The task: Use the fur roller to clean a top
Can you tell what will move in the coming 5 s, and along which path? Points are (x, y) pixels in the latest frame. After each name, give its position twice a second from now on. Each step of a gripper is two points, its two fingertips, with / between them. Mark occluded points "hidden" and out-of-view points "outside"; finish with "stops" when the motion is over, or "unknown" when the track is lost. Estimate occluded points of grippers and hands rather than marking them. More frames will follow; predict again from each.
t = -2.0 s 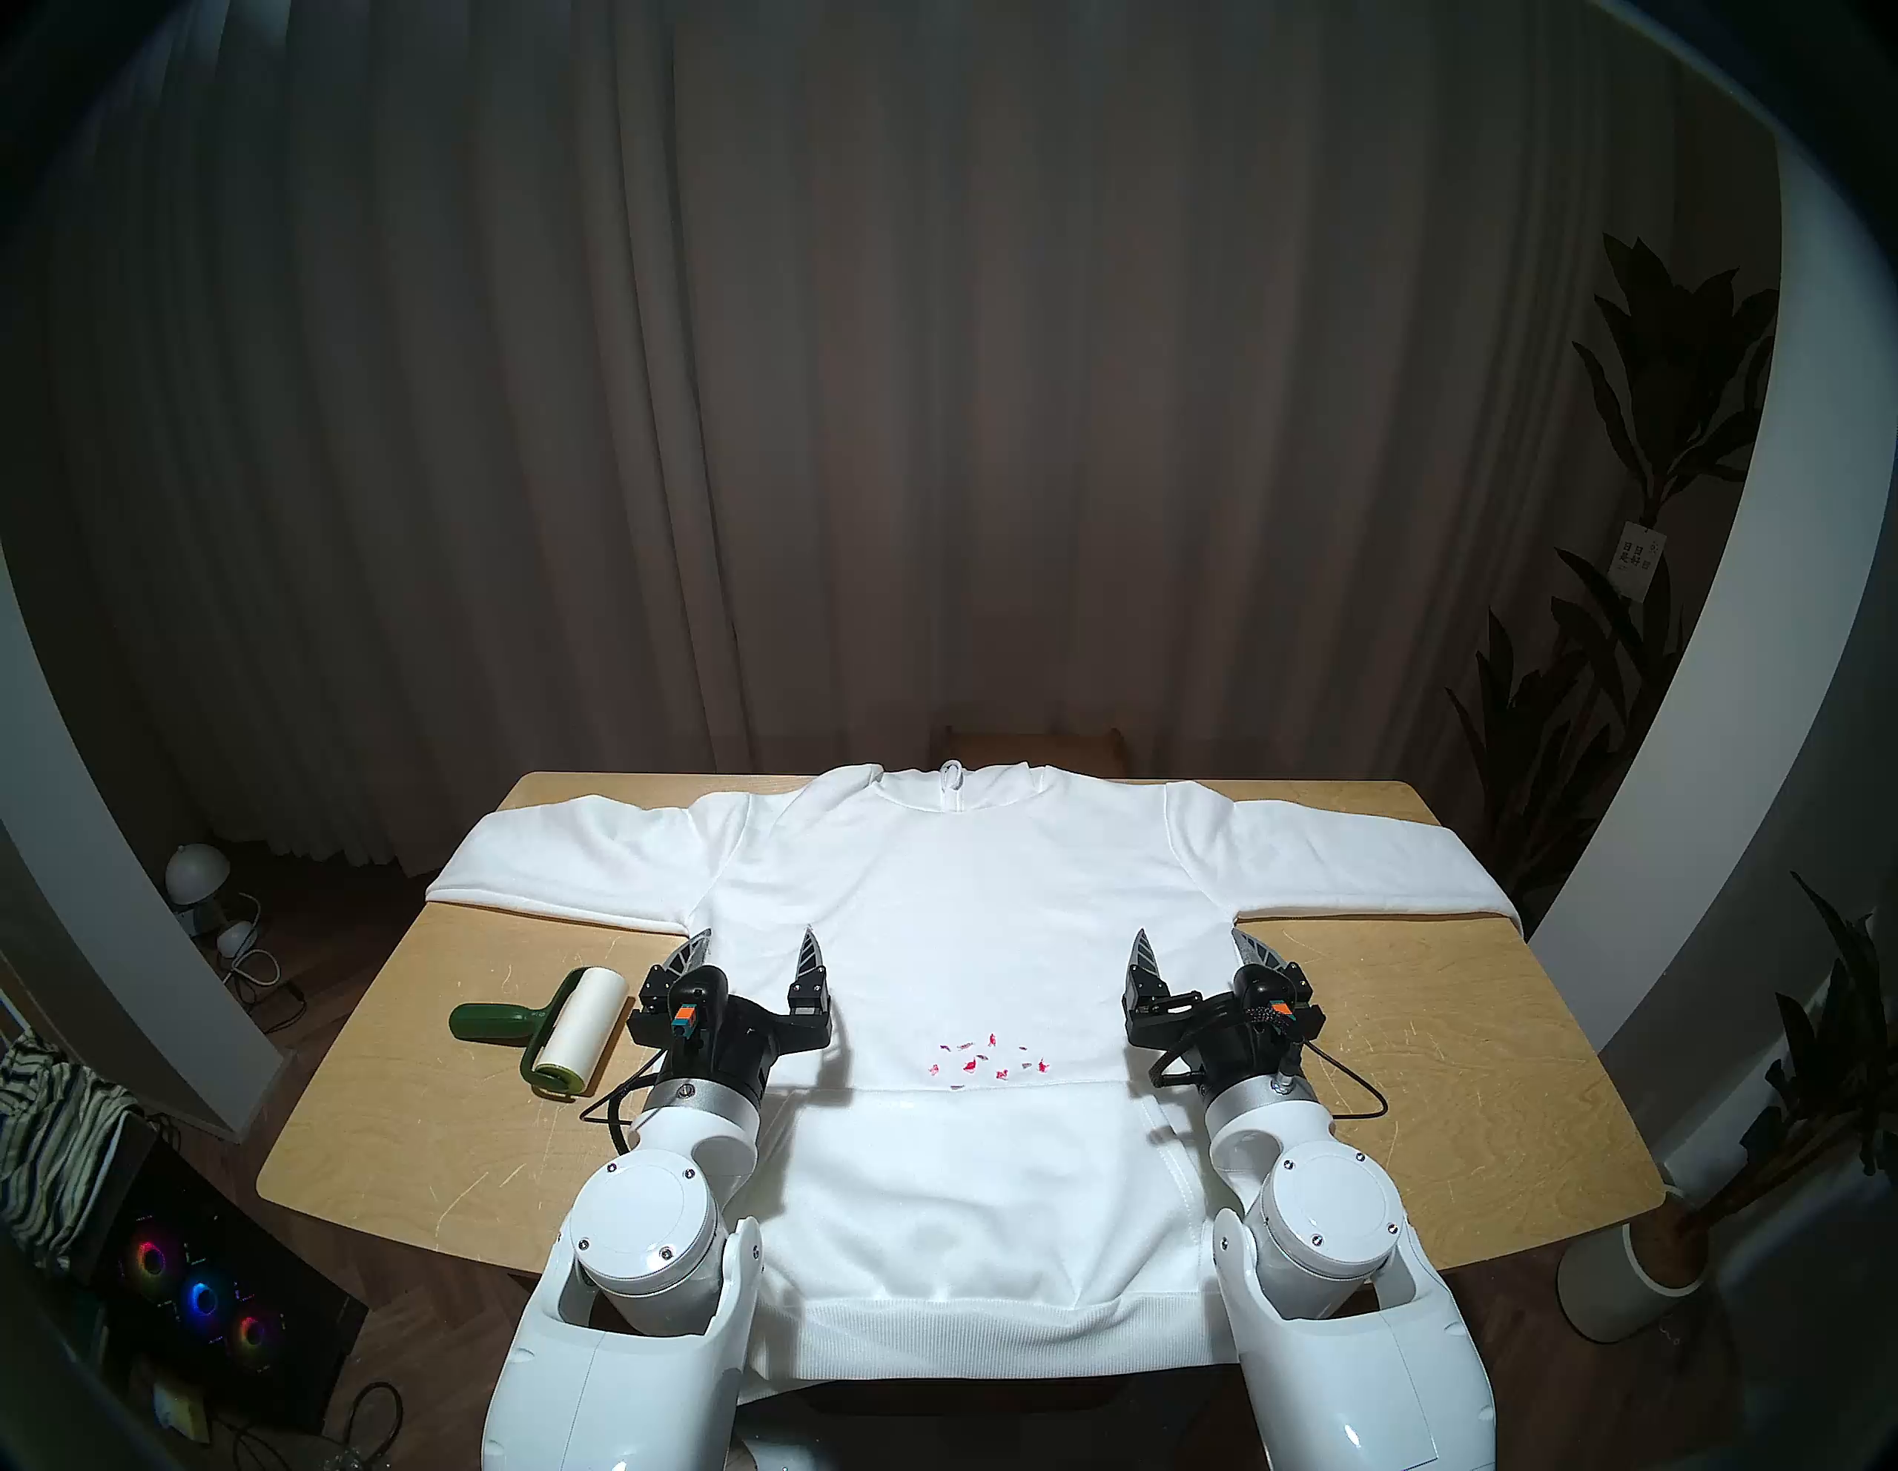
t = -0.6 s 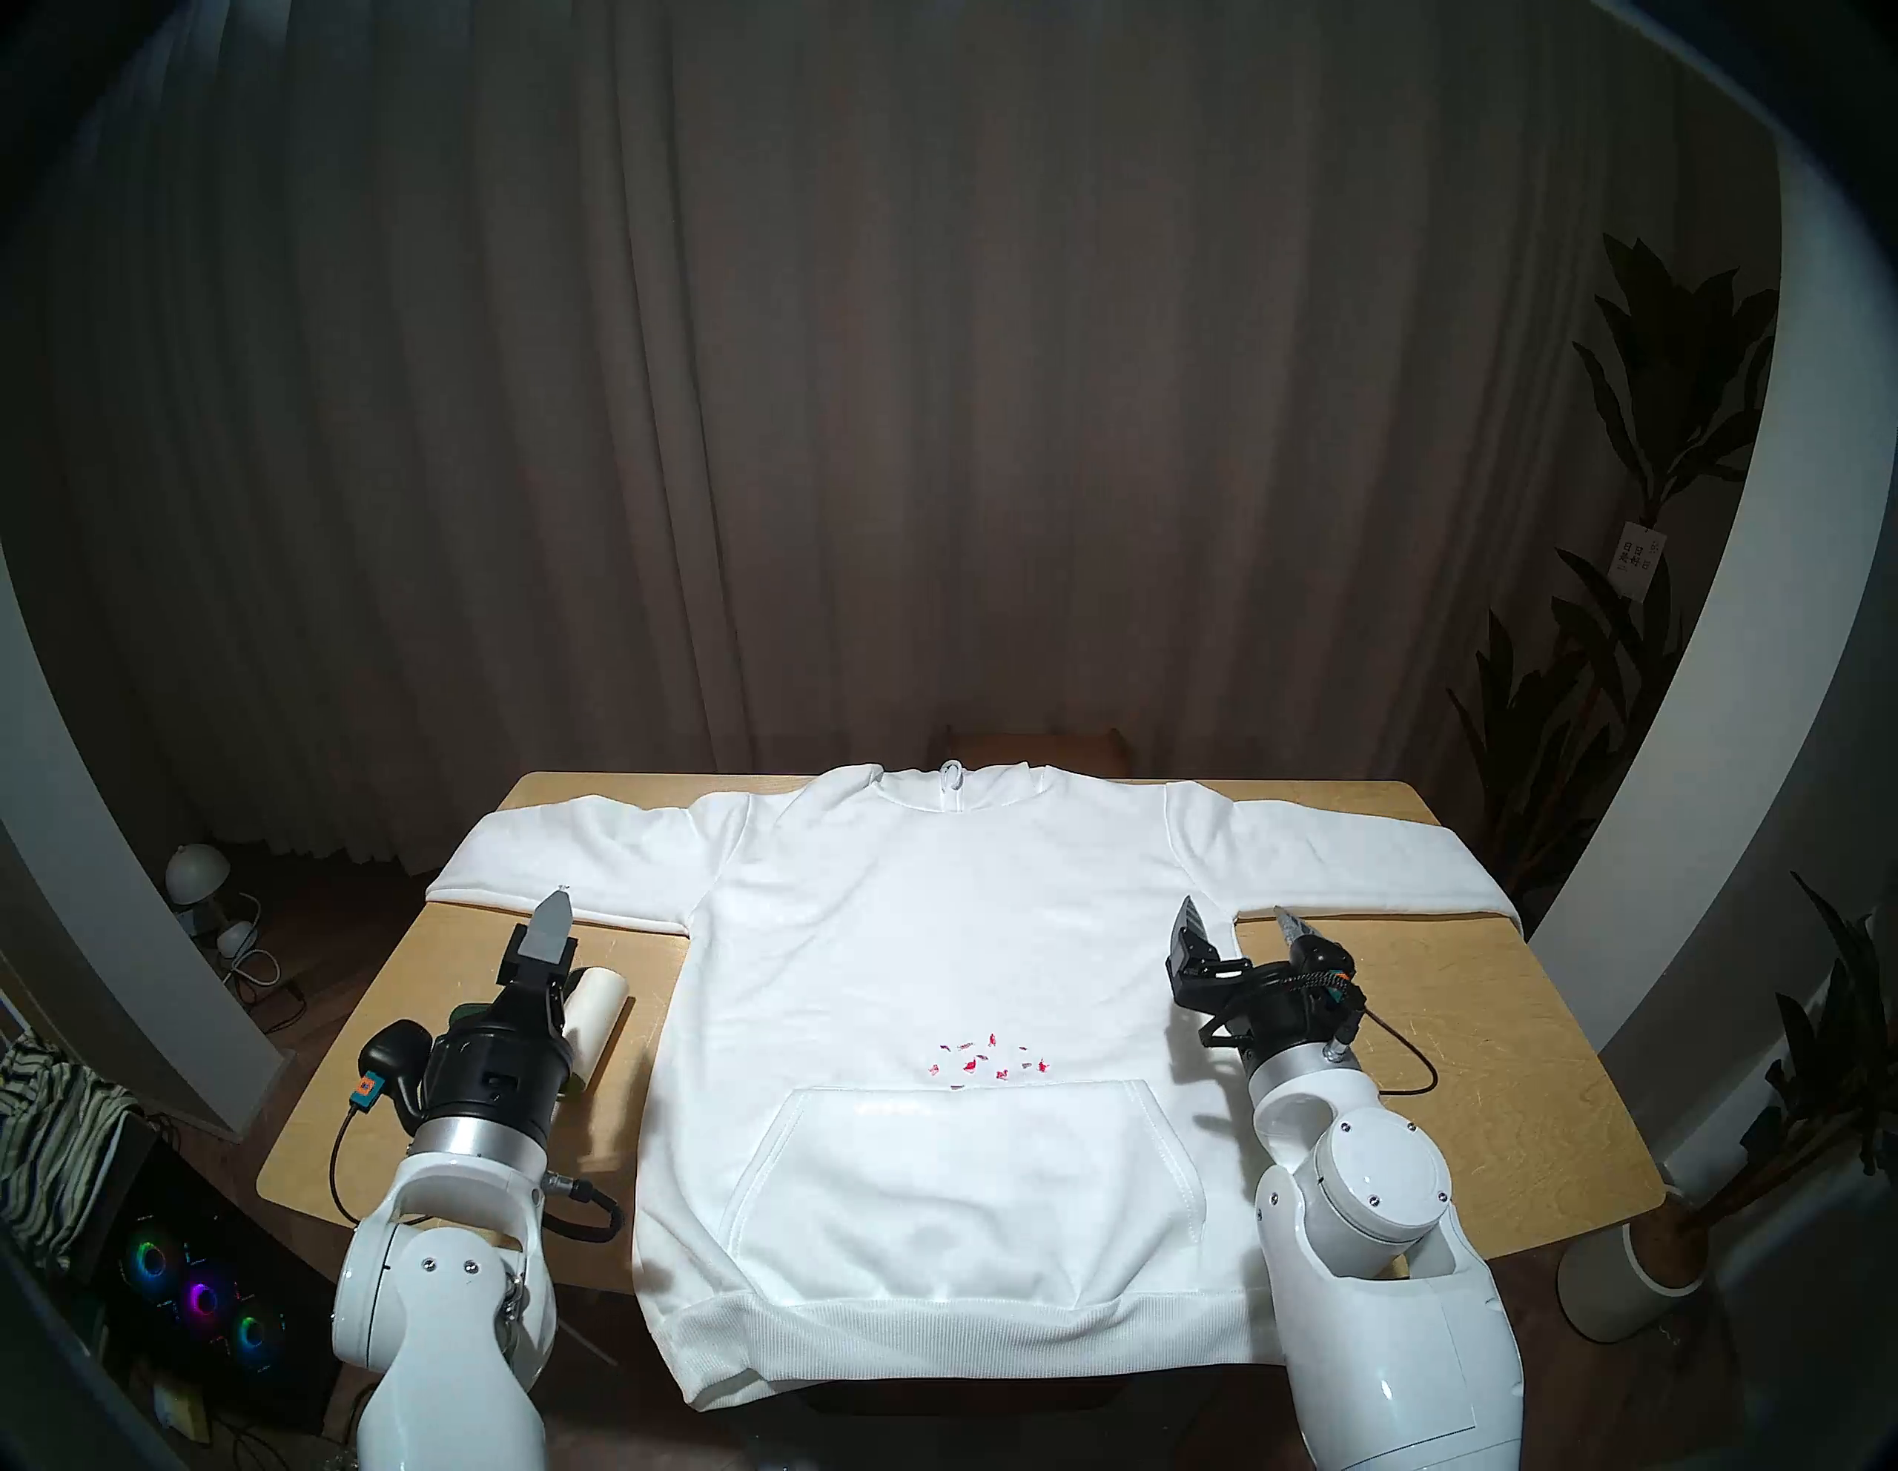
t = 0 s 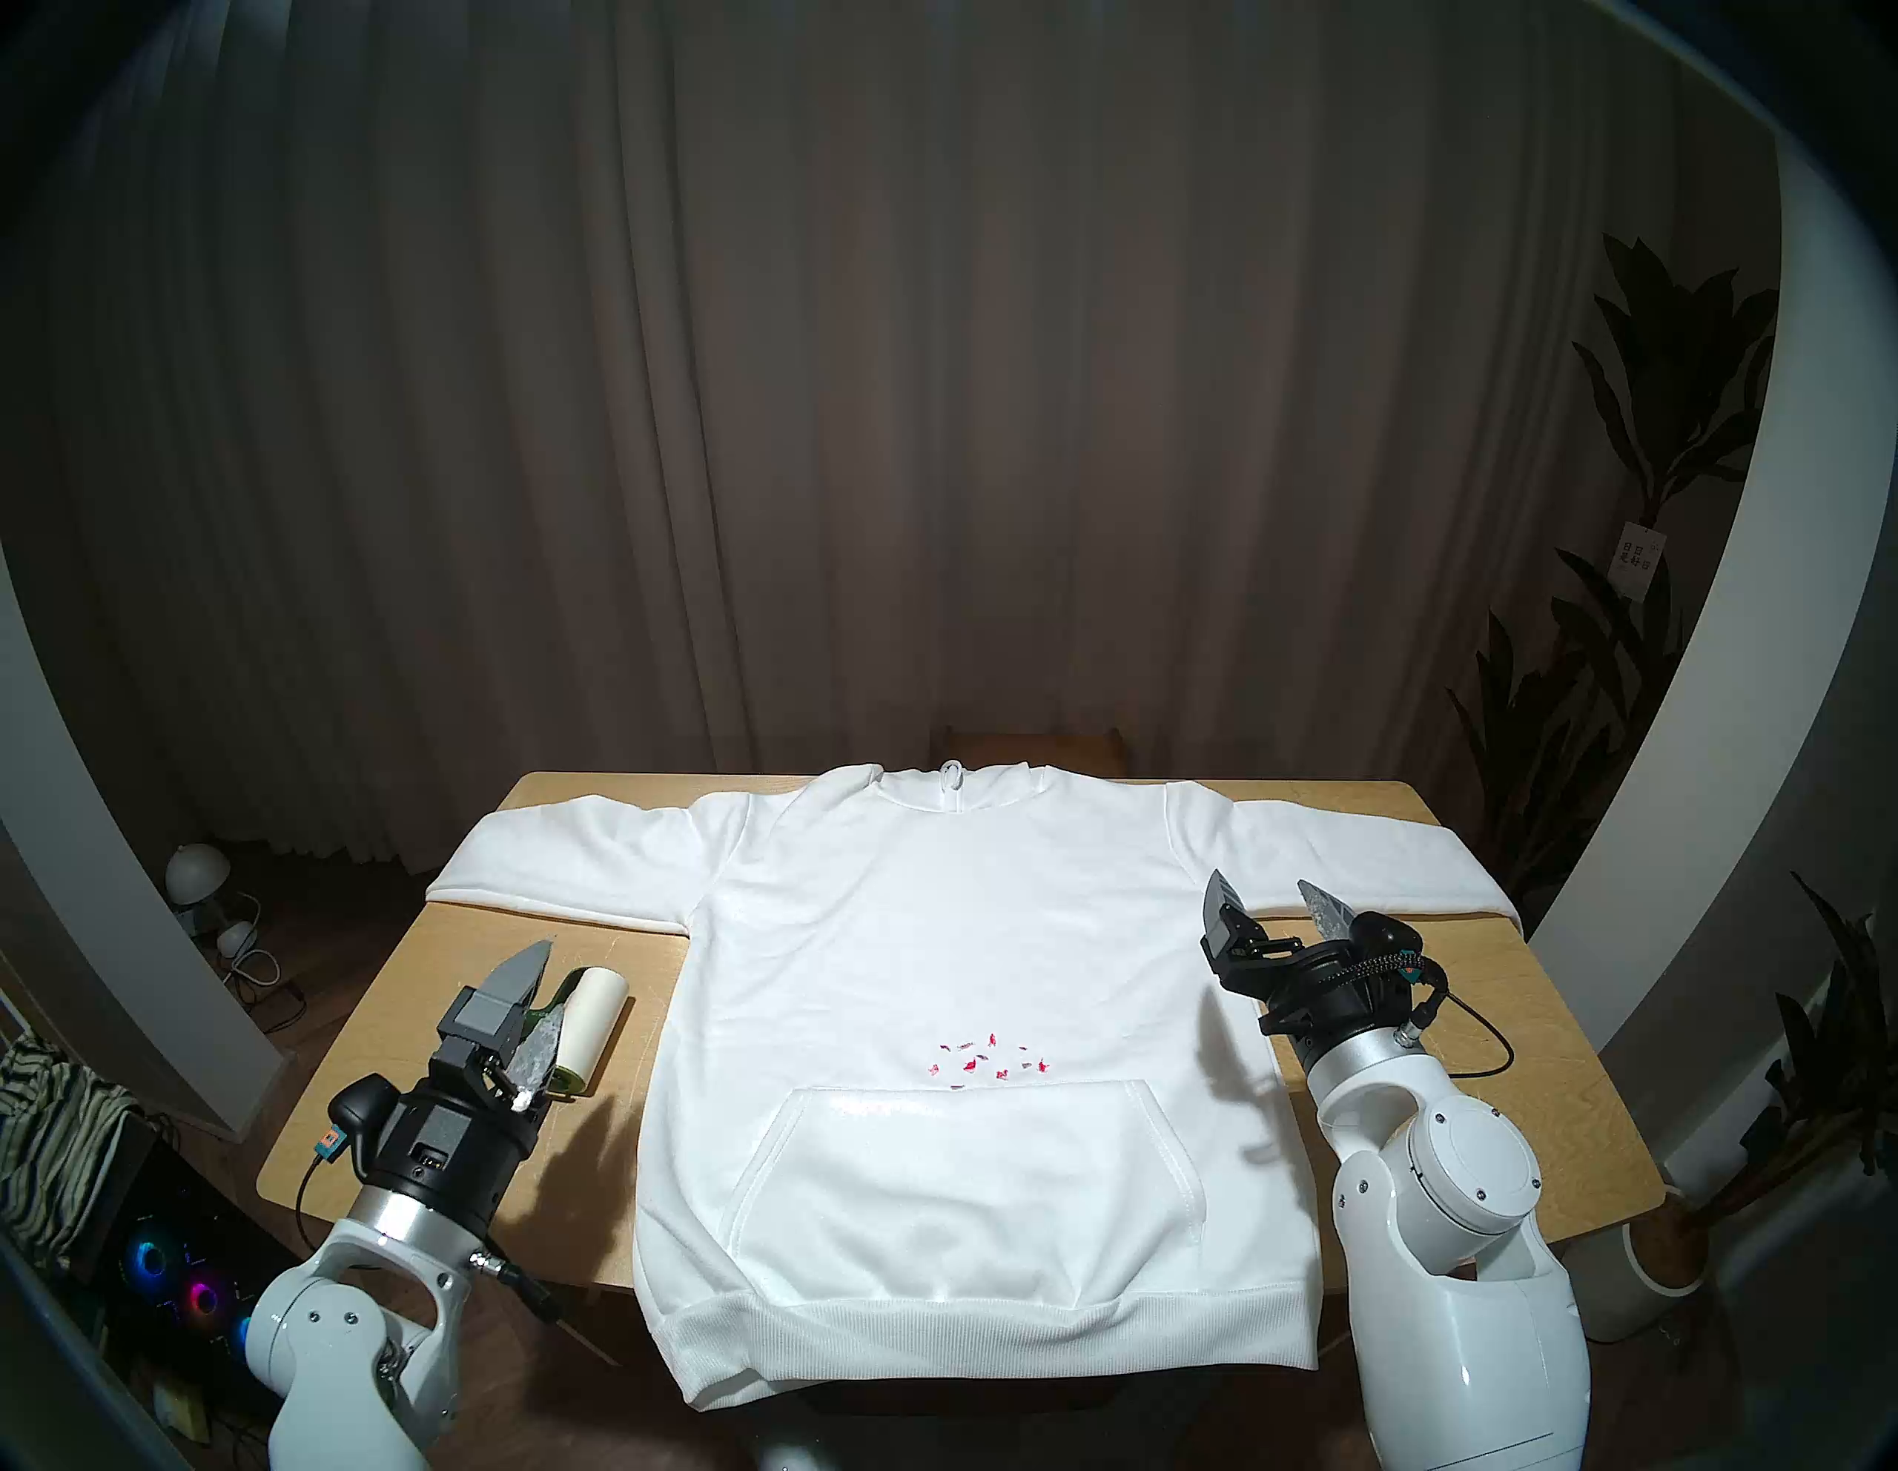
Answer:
robot's left gripper: (564, 1006)/(553, 948) (511, 1064)/(503, 995) (468, 1078)/(456, 1004) (458, 1079)/(433, 1000) (499, 1077)/(476, 1001) (510, 1061)/(490, 988) (527, 1032)/(513, 965) (522, 1013)/(511, 949) (520, 1008)/(506, 945) (524, 1001)/(508, 936) (533, 986)/(521, 921)
robot's right gripper: (1294, 883)/(1214, 873) (1312, 871)/(1233, 872) (1337, 858)/(1255, 858) stops

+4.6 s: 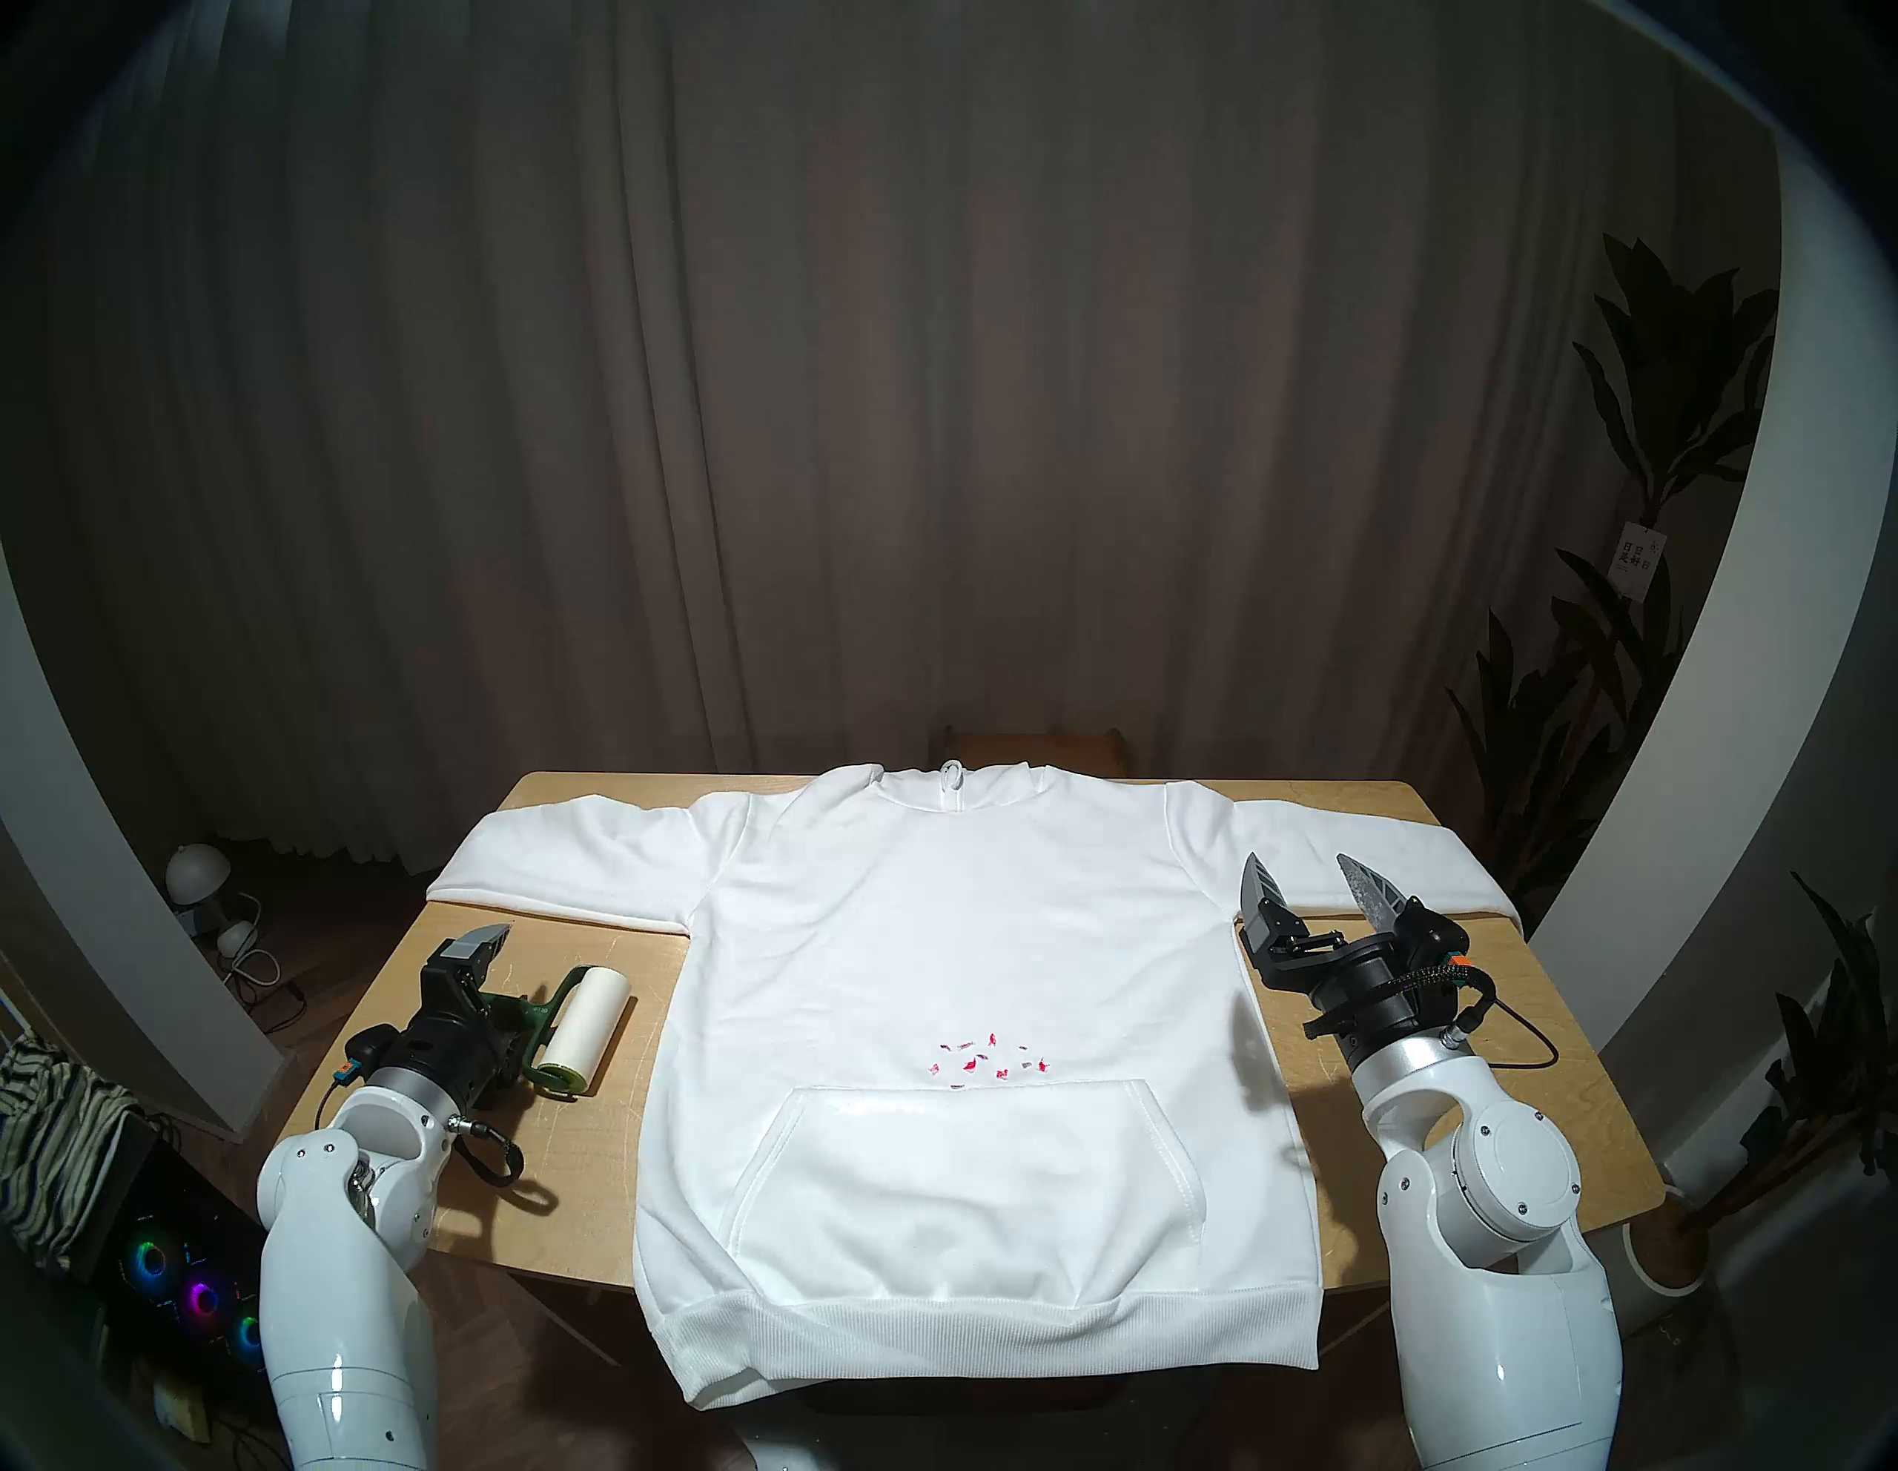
lint roller with green handle: (555, 1029) (558, 1026) (565, 1019) (589, 996) (618, 961) (694, 936) (765, 956) (837, 974) (911, 985) (941, 978) (975, 985)
robot's left gripper: (527, 997)/(512, 931) (533, 985)/(521, 921) (532, 968)/(528, 940) (530, 959)/(527, 944) (576, 910)/(572, 897) (662, 868)/(659, 855) (713, 884)/(714, 870) (798, 909)/(805, 896) (870, 917)/(879, 906) (898, 910)/(907, 899) (927, 915)/(936, 903)
robot's right gripper: (1333, 858)/(1250, 856) (1333, 858)/(1250, 856) (1333, 858)/(1250, 857) (1333, 858)/(1250, 856) (1335, 858)/(1251, 857) (1336, 859)/(1252, 858) (1345, 924)/(1263, 927) (1325, 953)/(1246, 963) (1313, 950)/(1235, 964) (1290, 979)/(1213, 1000) (1287, 980)/(1209, 1005)

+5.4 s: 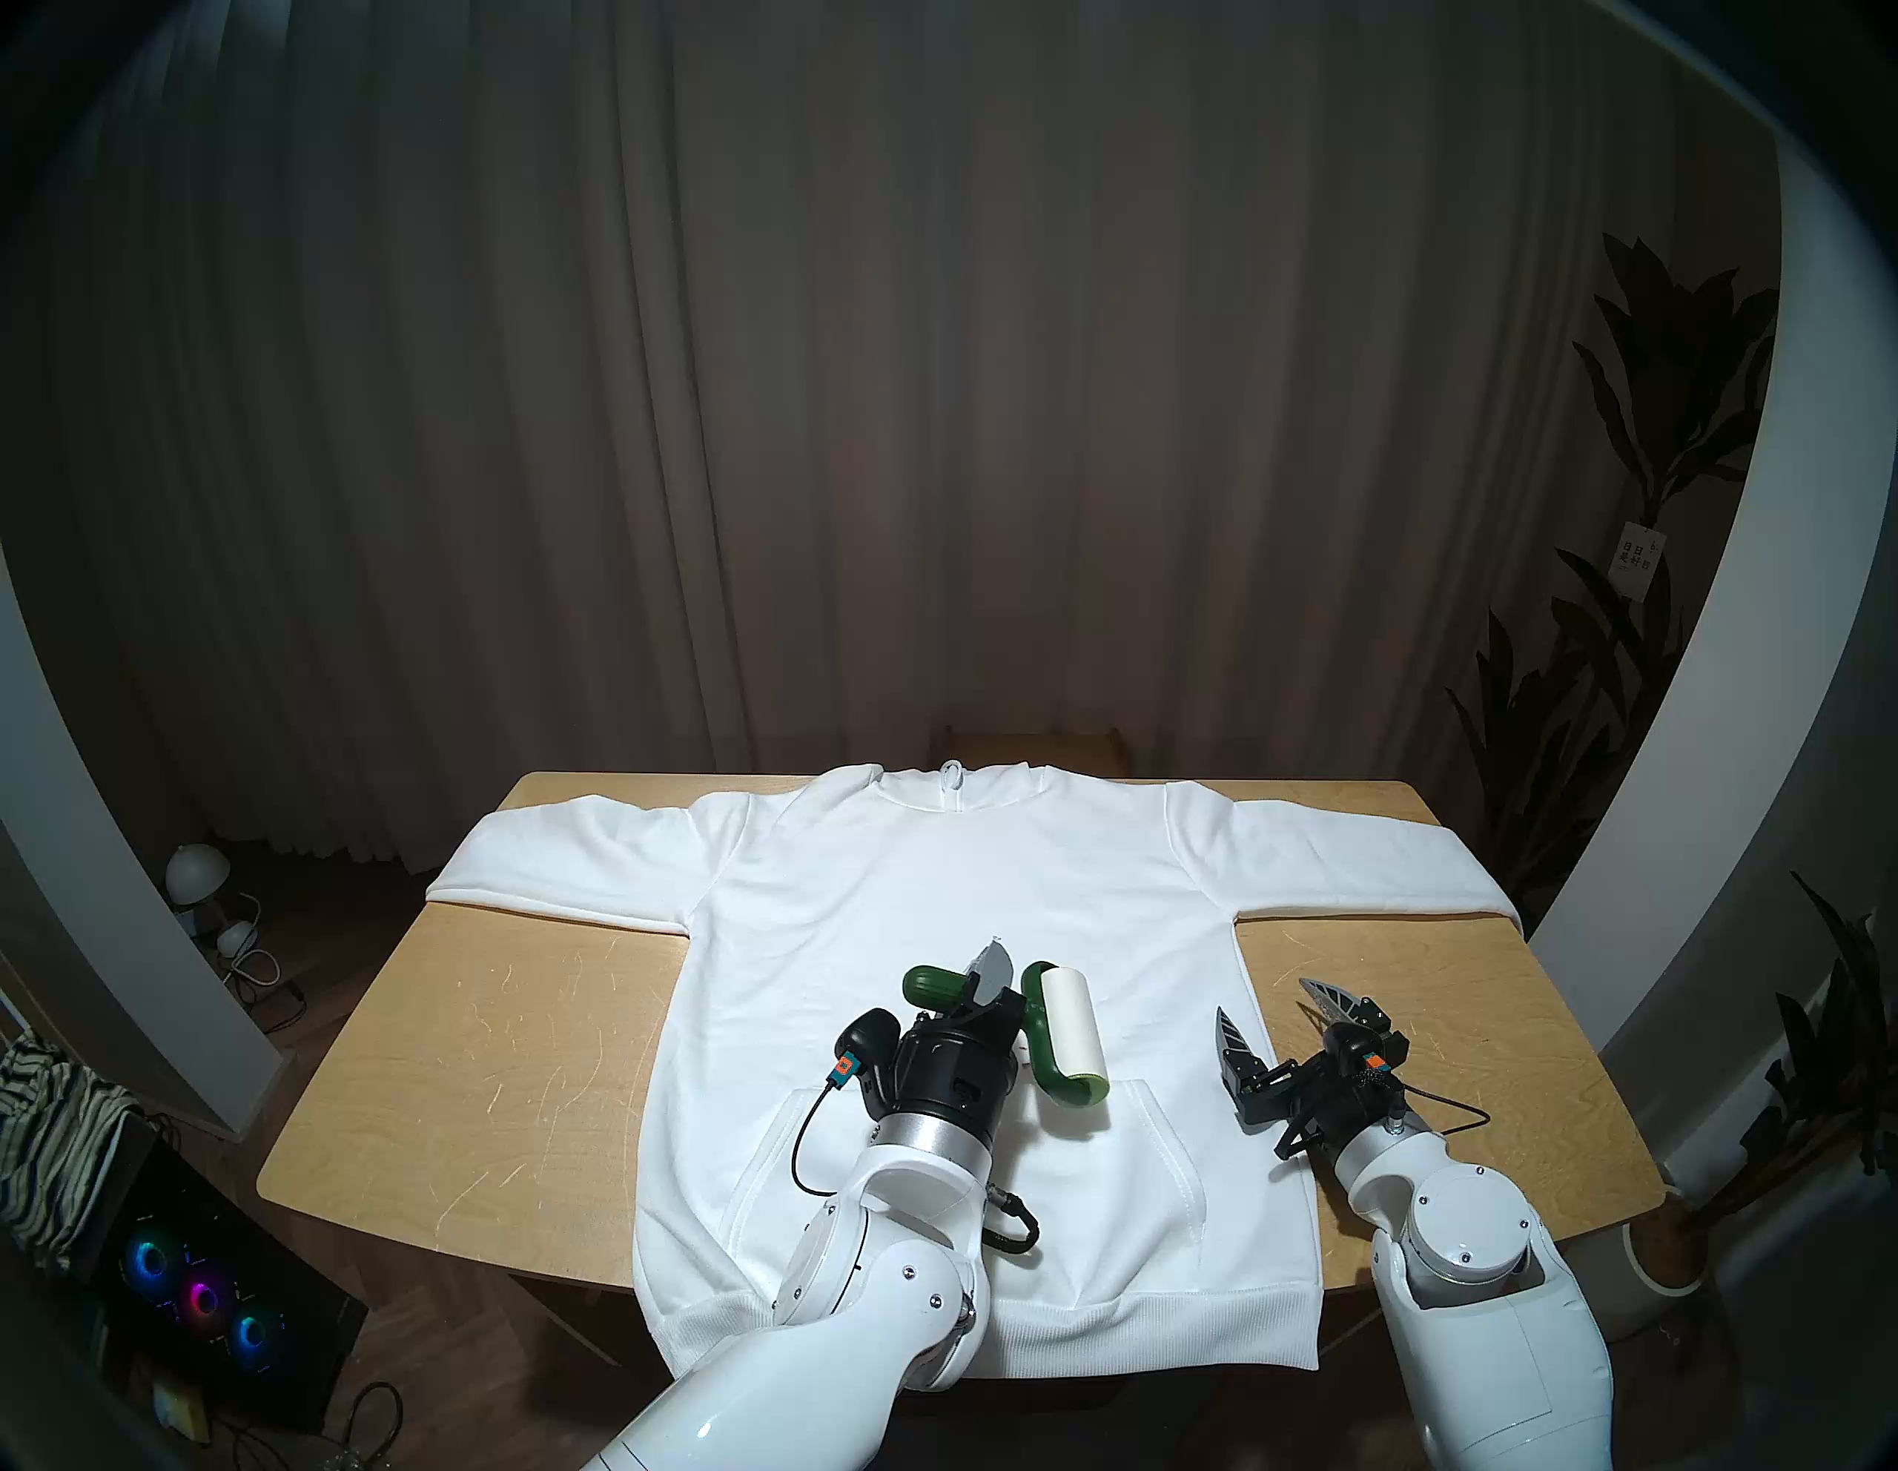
lint roller with green handle: (1032, 1023) (1050, 1032) (1048, 1036) (1049, 1036) (1037, 1030) (1018, 1036) (999, 1038) (955, 1037) (910, 1036) (862, 1035) (799, 1032)
robot's left gripper: (990, 953)/(1000, 942) (1009, 960)/(1020, 949) (1008, 969)/(1021, 960) (1008, 965)/(1022, 956) (993, 960)/(1007, 950) (974, 974)/(986, 964) (953, 970)/(966, 962) (913, 968)/(926, 959) (872, 968)/(885, 959) (811, 967)/(823, 958) (747, 966)/(758, 958)

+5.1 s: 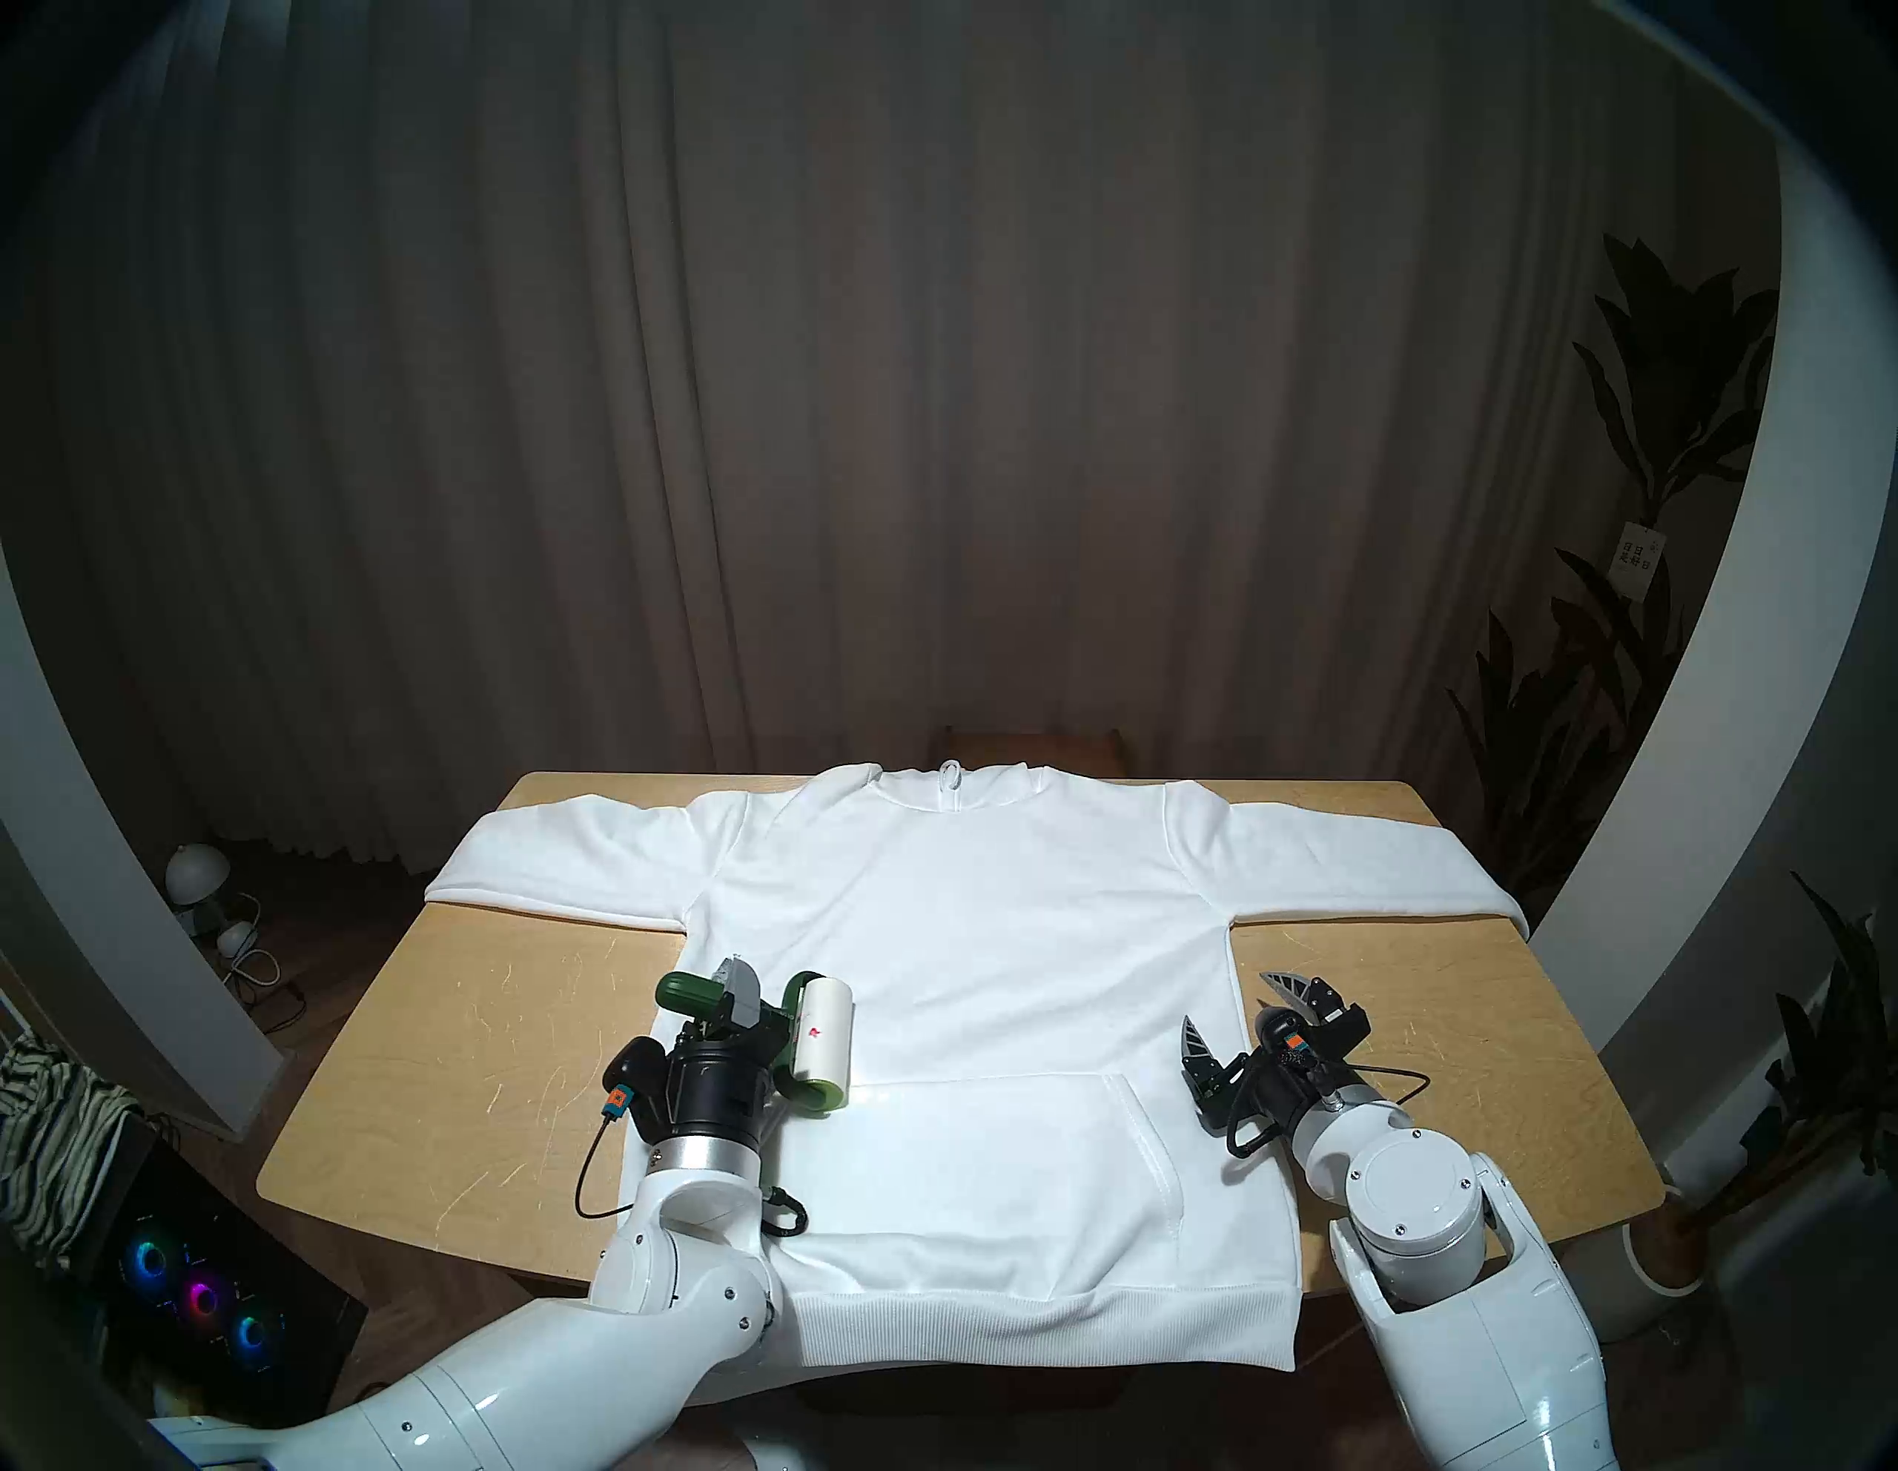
lint roller with green handle: (786, 1032) (739, 1030) (682, 1024) (635, 1009) (593, 940) (569, 931) (549, 952) (533, 959) (516, 967) (508, 970) (521, 957)
robot's left gripper: (734, 965)/(746, 956) (694, 961)/(706, 954) (638, 951)/(648, 944) (600, 943)/(609, 937) (555, 871)/(563, 864) (524, 867)/(529, 857) (503, 902)/(505, 891) (492, 913)/(491, 902) (474, 930)/(469, 921) (481, 938)/(474, 929) (501, 921)/(495, 911)
robot's right gripper: (1255, 979)/(1185, 1021) (1243, 981)/(1172, 1024) (1236, 983)/(1171, 1023) (1237, 983)/(1173, 1022) (1253, 990)/(1187, 1027) (1284, 1015)/(1204, 1044) (1319, 962)/(1233, 983) (1363, 922)/(1276, 934) (1386, 884)/(1297, 890) stops

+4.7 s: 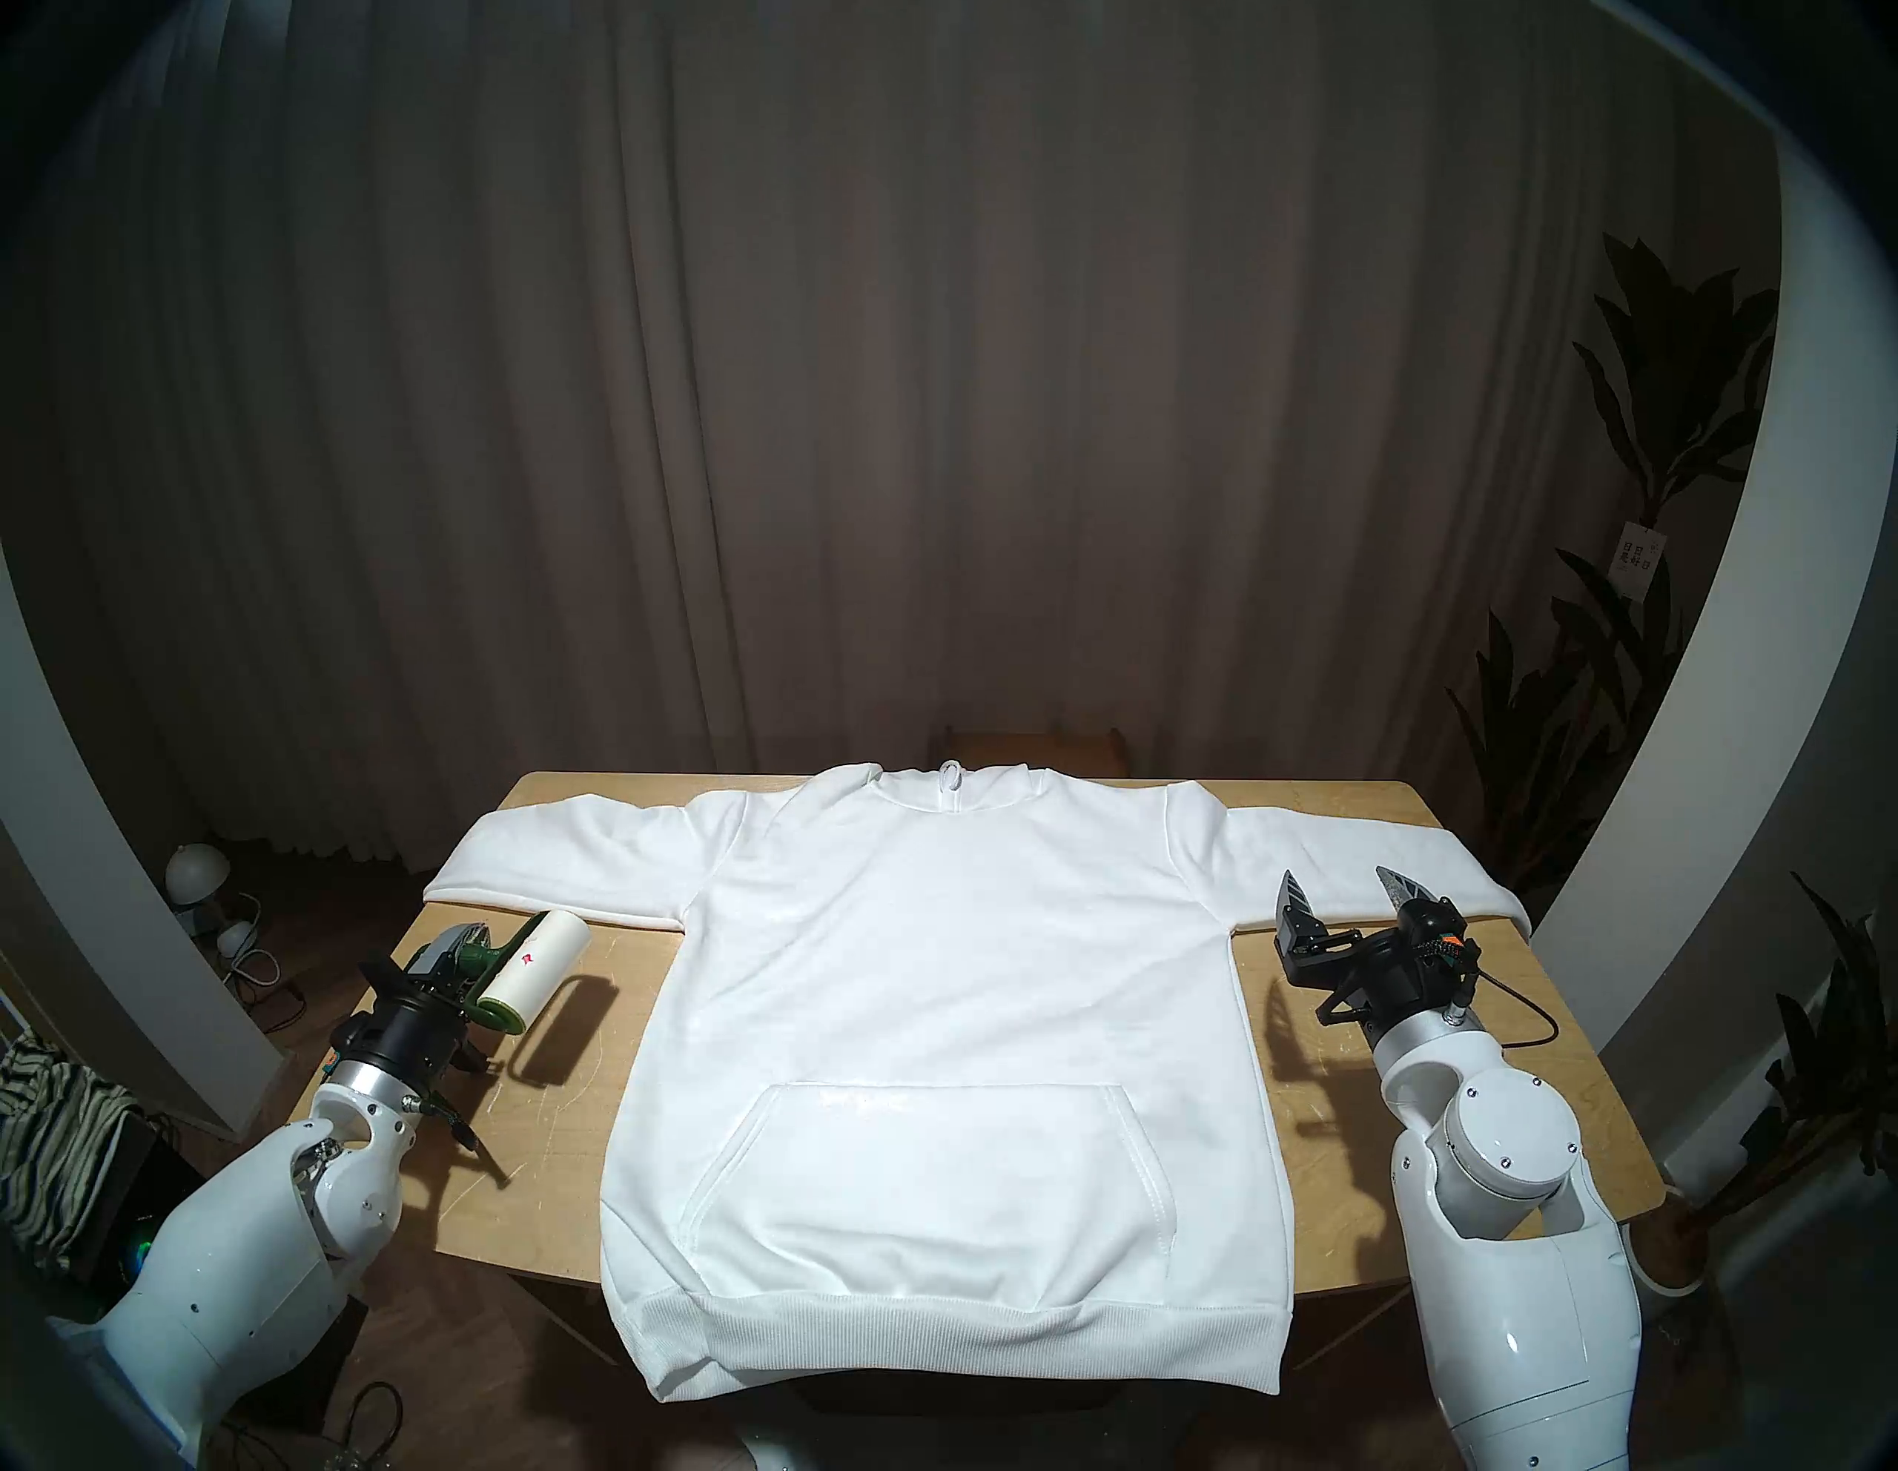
lint roller with green handle: (507, 970) (531, 949) (546, 946) (542, 964) (539, 982) (537, 996) stops
robot's left gripper: (488, 930)/(481, 921) (506, 916)/(501, 905) (516, 921)/(513, 910) (503, 963)/(502, 951) (505, 963)/(504, 951) (506, 960)/(504, 926) (508, 994)/(504, 923) (508, 1009)/(507, 932) (487, 901)/(498, 826) (509, 853)/(552, 809) (522, 838)/(585, 825)
robot's right gripper: (1373, 869)/(1287, 873) (1385, 877)/(1299, 878) (1392, 893)/(1308, 890) (1394, 896)/(1311, 893) (1407, 903)/(1323, 899) (1414, 907)/(1329, 903) (1405, 902)/(1320, 899) (1402, 900)/(1319, 898) (1405, 888)/(1323, 885) (1362, 839)/(1281, 835) (1297, 804)/(1216, 804)

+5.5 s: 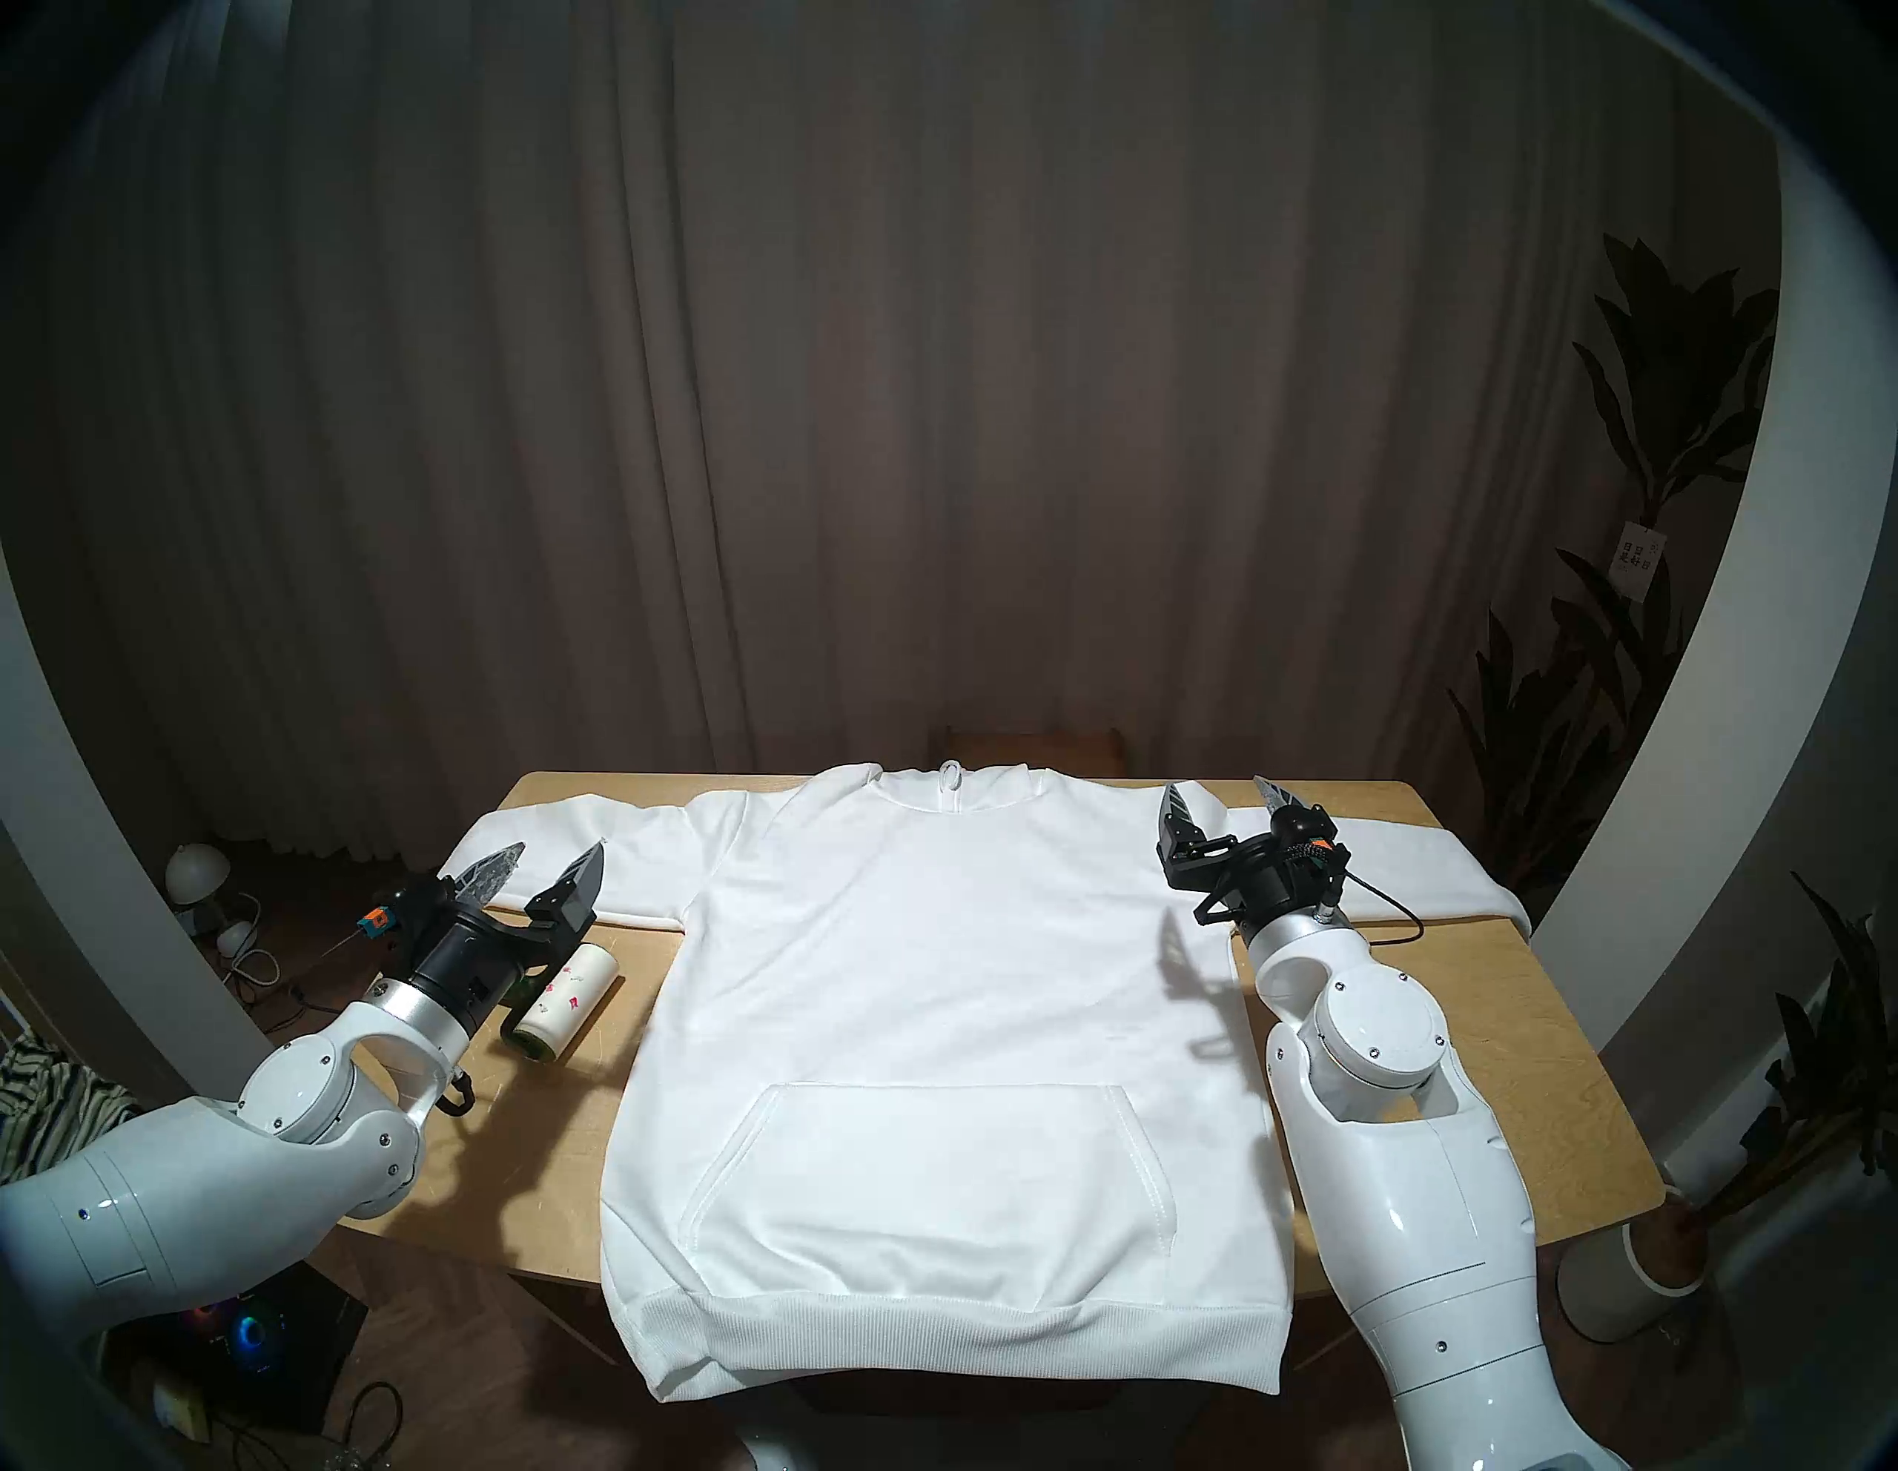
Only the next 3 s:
robot's left gripper: (529, 848)/(600, 849) (560, 861)/(636, 874) (572, 850)/(653, 867) (560, 831)/(646, 846) (563, 828)/(651, 834) (568, 844)/(656, 855) (564, 841)/(653, 852)
robot's right gripper: (1251, 779)/(1170, 783) (1214, 796)/(1136, 801) (1194, 798)/(1117, 802) (1184, 800)/(1107, 800) (1177, 814)/(1101, 814) (1136, 804)/(1060, 810) (1127, 808)/(1053, 816)

